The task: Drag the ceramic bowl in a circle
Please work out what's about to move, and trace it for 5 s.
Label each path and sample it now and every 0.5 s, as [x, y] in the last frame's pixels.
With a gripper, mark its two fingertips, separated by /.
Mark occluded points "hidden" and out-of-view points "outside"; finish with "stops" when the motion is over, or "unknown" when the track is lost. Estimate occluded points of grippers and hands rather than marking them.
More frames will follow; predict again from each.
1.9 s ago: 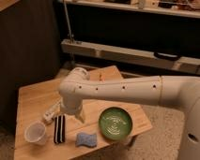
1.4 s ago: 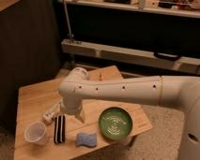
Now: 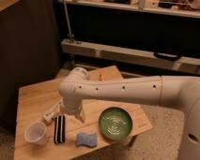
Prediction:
green ceramic bowl: [116, 124] [116, 124] [116, 124] [116, 124] [116, 124] [116, 124] [116, 124] [117, 122] [120, 120] [117, 114] [107, 108]
robot's right gripper: [80, 121]/[55, 117] [88, 121]/[64, 117] [108, 125]/[84, 120] [107, 124]/[84, 120] [108, 120]/[86, 122] [108, 122]/[87, 124] [103, 124]/[92, 125] [101, 123]/[99, 123] [103, 121]/[102, 121] [101, 110]/[100, 110] [90, 107]/[89, 107]

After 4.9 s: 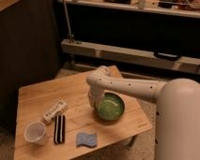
green ceramic bowl: [110, 106] [96, 114] [87, 127] [100, 122] [112, 118] [114, 107] [104, 104] [89, 110] [88, 119] [105, 127] [117, 125]
blue sponge: [87, 140] [87, 140] [85, 148] [84, 149] [84, 151] stops
robot's right gripper: [93, 106]/[92, 106] [79, 117]/[78, 117] [71, 132]/[69, 132] [80, 134]/[78, 135] [96, 119]/[95, 119] [100, 106]/[98, 106] [88, 104]/[87, 104] [71, 116]/[70, 116] [70, 125]/[69, 126] [90, 133]/[89, 133] [102, 127]/[101, 127]

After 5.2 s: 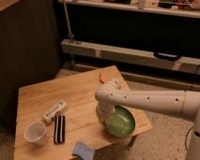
green ceramic bowl: [119, 121] [115, 107] [106, 105] [94, 112] [88, 118] [110, 126] [124, 118] [114, 114] [98, 112] [82, 110] [92, 121]
robot's right gripper: [102, 119]/[101, 119] [100, 104]/[99, 104] [89, 102]/[88, 102] [70, 111]/[69, 111] [70, 125]/[68, 125] [91, 130]/[90, 130] [110, 118]/[108, 118] [100, 109]/[99, 109] [82, 103]/[80, 103] [67, 112]/[65, 113] [73, 125]/[72, 126]

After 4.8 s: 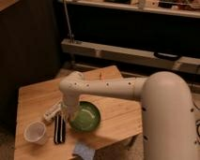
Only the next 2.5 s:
green ceramic bowl: [85, 116] [103, 129] [127, 128] [118, 119] [108, 110] [99, 101]
robot's right gripper: [68, 121]/[67, 121] [85, 131]/[84, 131] [108, 127]/[107, 127] [113, 109]/[111, 109] [98, 99]/[97, 99] [83, 104]/[82, 104]

